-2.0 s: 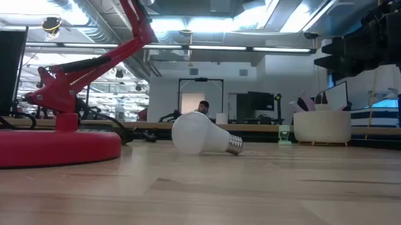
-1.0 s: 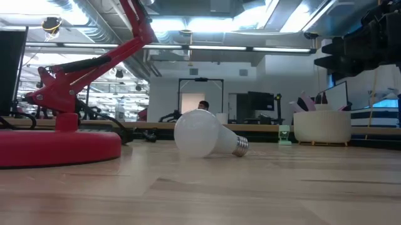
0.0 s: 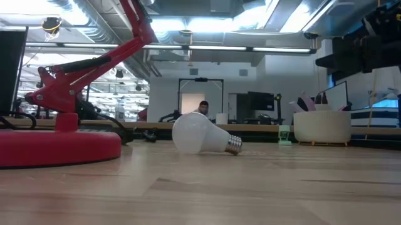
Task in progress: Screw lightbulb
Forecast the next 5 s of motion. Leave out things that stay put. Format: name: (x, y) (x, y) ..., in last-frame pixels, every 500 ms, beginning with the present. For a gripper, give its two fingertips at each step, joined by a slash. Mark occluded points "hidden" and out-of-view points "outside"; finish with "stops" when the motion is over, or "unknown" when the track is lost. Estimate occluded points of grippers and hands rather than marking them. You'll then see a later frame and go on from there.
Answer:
white light bulb: (204, 134) (204, 134) (204, 134) (207, 135) (207, 135) (205, 135) (206, 134) (213, 134) (221, 134) (217, 134) (213, 134)
robot's left gripper: outside outside outside outside outside (134, 128)/(167, 92) (188, 118)/(218, 116) (185, 123)/(214, 122) (182, 139)/(212, 142) (185, 136)/(214, 138) (157, 132)/(187, 135)
robot's right gripper: (315, 65)/(316, 65) (320, 49)/(314, 67) (321, 41)/(314, 66) (326, 39)/(315, 70) (335, 54)/(308, 80) (318, 98)/(289, 115) (282, 125)/(258, 137) (258, 115)/(247, 124) (254, 147)/(246, 146) (260, 153)/(247, 153) (251, 137)/(245, 135)

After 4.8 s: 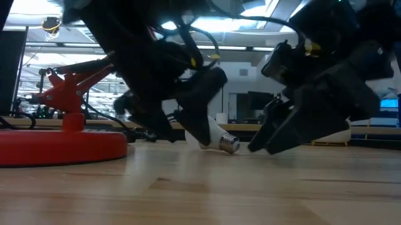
white light bulb: (210, 134) (217, 134) (211, 133) (205, 133) (210, 133) (221, 134) (223, 134) (221, 134) (225, 134) (222, 134) (220, 134)
robot's left gripper: (172, 142)/(202, 144) (156, 137)/(185, 140) (154, 140)/(183, 145) (156, 140)/(185, 144) (155, 141)/(185, 145) (155, 141)/(185, 145) (154, 141)/(184, 145) (155, 141)/(185, 145) (160, 140)/(188, 145) stops
robot's right gripper: (268, 150)/(252, 147) (235, 148)/(233, 147) (271, 121)/(256, 121) (216, 103)/(212, 104) (204, 124)/(191, 128) (232, 143)/(210, 148) (238, 132)/(217, 135) (232, 135)/(213, 133) (235, 134)/(213, 132) (230, 137)/(210, 136) (233, 144)/(212, 143)

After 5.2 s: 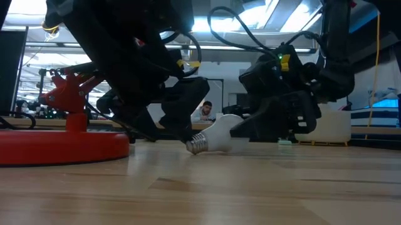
white light bulb: (221, 134) (225, 134) (222, 134) (225, 130) (241, 105) (245, 66) (247, 51) (248, 36) (249, 34) (249, 36) (249, 38)
red desk lamp: (79, 88) (79, 88) (79, 88) (76, 87) (58, 86) (28, 85) stops
robot's left gripper: (160, 140)/(189, 146) (160, 140)/(188, 146) (160, 140)/(188, 146) (160, 136)/(187, 142) (145, 126)/(159, 130) (91, 92)/(77, 72) outside outside outside/(31, 41) (51, 75)/(82, 70) (76, 87)/(101, 82)
robot's right gripper: (237, 149)/(214, 148) (242, 148)/(214, 149) (233, 138)/(209, 140) (230, 135)/(212, 138) (246, 102)/(228, 109) (248, 56)/(234, 68) (251, 37)/(237, 54) (254, 26)/(238, 44) (252, 29)/(237, 46) stops

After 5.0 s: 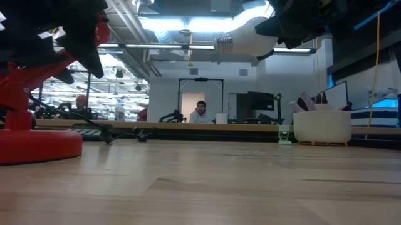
white light bulb: (249, 38) (249, 38) (249, 38) (249, 38) (244, 28) (239, 19) (236, 21) stops
red desk lamp: (30, 85) (44, 85) (57, 85) (68, 86) (70, 86) (71, 86) (71, 86) (74, 87) stops
robot's left gripper: (76, 87)/(101, 82) (105, 87)/(123, 80) (124, 86)/(143, 79) (118, 91)/(134, 86) (90, 54)/(91, 36) (51, 26)/outside (78, 7)/outside (77, 29)/outside (45, 29)/outside (14, 7)/outside outside
robot's right gripper: (254, 32)/(237, 47) (254, 32)/(238, 47) (254, 32)/(237, 47) (254, 32)/(237, 47) (248, 19)/(232, 35) (244, 10)/(229, 27) (237, 16)/(227, 31) stops

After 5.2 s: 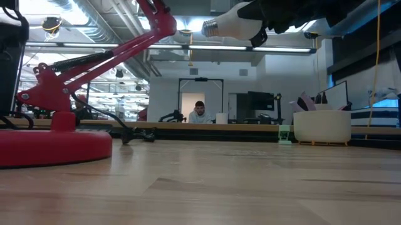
white light bulb: (235, 22) (229, 11) hidden hidden hidden hidden hidden hidden hidden hidden hidden
robot's right gripper: (237, 16)/(227, 32) (229, 5)/(222, 24) outside outside outside outside outside outside outside outside outside

